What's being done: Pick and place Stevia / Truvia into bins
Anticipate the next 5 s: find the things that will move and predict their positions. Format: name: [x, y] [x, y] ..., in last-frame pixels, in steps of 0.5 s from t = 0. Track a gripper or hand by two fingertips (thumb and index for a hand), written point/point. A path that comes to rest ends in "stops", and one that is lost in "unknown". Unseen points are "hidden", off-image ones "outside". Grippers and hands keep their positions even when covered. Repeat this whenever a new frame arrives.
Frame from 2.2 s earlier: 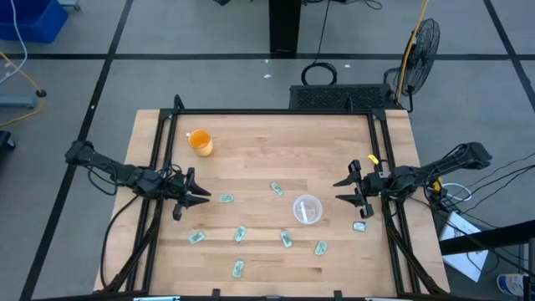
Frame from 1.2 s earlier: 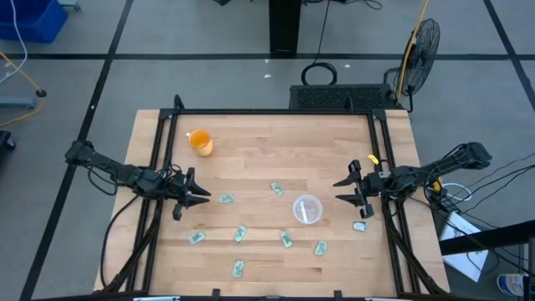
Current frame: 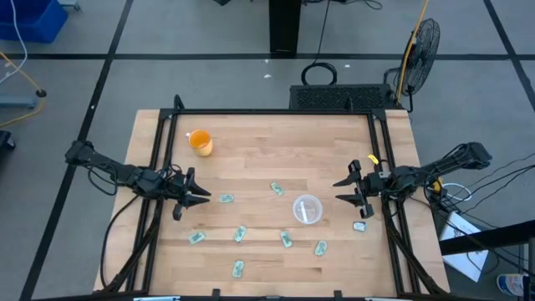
robot's left gripper: [211, 196]/[210, 201] [211, 196]/[210, 201] [211, 196]/[210, 201] [211, 196]/[210, 201] [210, 199]/[208, 204] [212, 191]/[211, 196] [209, 169]/[210, 173] [208, 165]/[208, 169] [220, 158]/[221, 163] [226, 184]/[227, 189] [231, 193]/[233, 198]
robot's right gripper: [335, 197]/[333, 188] [335, 197]/[333, 187] [336, 191]/[334, 181] [323, 168]/[323, 158] [315, 170]/[315, 161] [320, 170]/[320, 161] [321, 162]/[322, 154] [323, 159]/[325, 151] [304, 162]/[306, 153] [294, 177]/[296, 168] [294, 178]/[296, 169]

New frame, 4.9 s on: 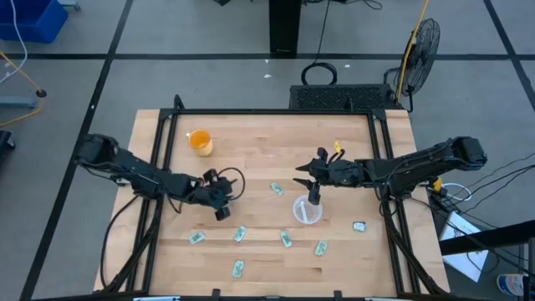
robot's left gripper: [231, 191]/[233, 196] [232, 196]/[232, 197] [257, 198]/[257, 198] [269, 192]/[269, 192] [297, 199]/[297, 200] [310, 205]/[310, 207] [308, 206]/[308, 208] [308, 203]/[308, 210] [305, 196]/[304, 205] [300, 190]/[300, 199] [299, 190]/[299, 198]
robot's right gripper: [294, 178]/[296, 169] [294, 178]/[296, 169] [294, 178]/[296, 169] [298, 196]/[298, 187] [303, 184]/[304, 175] [306, 185]/[307, 176] [309, 189]/[309, 180] [327, 219]/[324, 210] [349, 243]/[347, 236] [359, 238]/[359, 231] [359, 234]/[359, 228]

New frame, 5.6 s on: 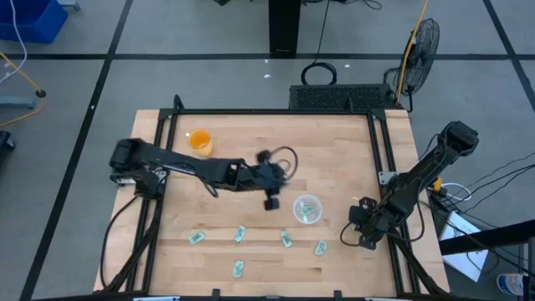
white and green sweetener packet: hidden [334, 229] [308, 204] [304, 200] [304, 207] stops
robot's left gripper: [284, 173]/[286, 181] [235, 142]/[239, 150] [223, 138]/[228, 146] [224, 139]/[228, 146] [224, 139]/[228, 146] [223, 139]/[227, 147] [223, 144]/[227, 152] [214, 148]/[218, 156] [213, 154]/[215, 163] stops
robot's right gripper: [356, 229]/[356, 229] [333, 233]/[333, 233] [309, 206]/[309, 206] [305, 209]/[305, 209] [305, 208]/[305, 208] [305, 209]/[305, 206] [300, 204]/[299, 200] [282, 189]/[282, 183] [274, 184]/[275, 178] stops

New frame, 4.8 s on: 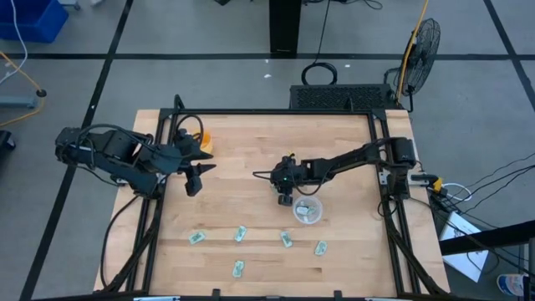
green sweetener packet: [277, 188] hidden hidden hidden hidden hidden hidden [310, 213] stops
robot's left gripper: [213, 156]/[216, 165] [212, 160]/[214, 168] [204, 174]/[205, 183] [208, 176]/[209, 185] [210, 176]/[210, 186] [210, 176]/[210, 186] [210, 176]/[210, 186] [210, 176]/[210, 186] [215, 178]/[216, 187] [226, 191]/[227, 200] [234, 188]/[236, 195]
robot's right gripper: [274, 186]/[274, 181] [276, 182]/[276, 181] [274, 180]/[274, 180] [297, 194]/[297, 194] [303, 204]/[303, 204] [309, 212]/[309, 212] [310, 215]/[309, 209] [305, 213]/[304, 206] [299, 199]/[299, 192] stops

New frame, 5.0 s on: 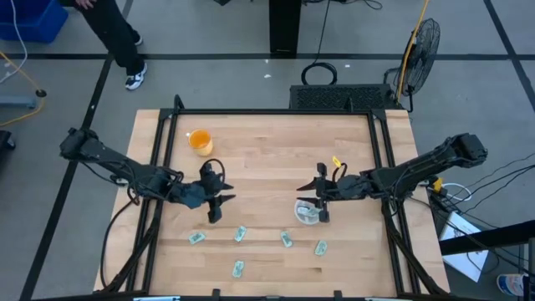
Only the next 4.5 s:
green sweetener packet: [240, 233] [240, 233] [240, 233] [240, 233] [240, 233] [240, 233] [240, 233] [240, 233] [242, 228] [278, 217]
human hand: [95, 1]/[92, 7] [95, 2]/[92, 7] [95, 2]/[92, 8] [95, 2]/[93, 8] [96, 2]/[93, 8] [96, 3]/[94, 9] [97, 3]/[95, 9] [98, 3]/[95, 9] [61, 13]/[56, 19] [55, 5]/[49, 9]
robot's left gripper: [234, 188]/[236, 195] [234, 189]/[235, 197] [236, 211]/[237, 219] [227, 229]/[228, 237] [225, 230]/[226, 237] [236, 227]/[237, 235] [240, 219]/[241, 226] [242, 223]/[243, 230] [245, 225]/[245, 225] [282, 215]/[282, 215]

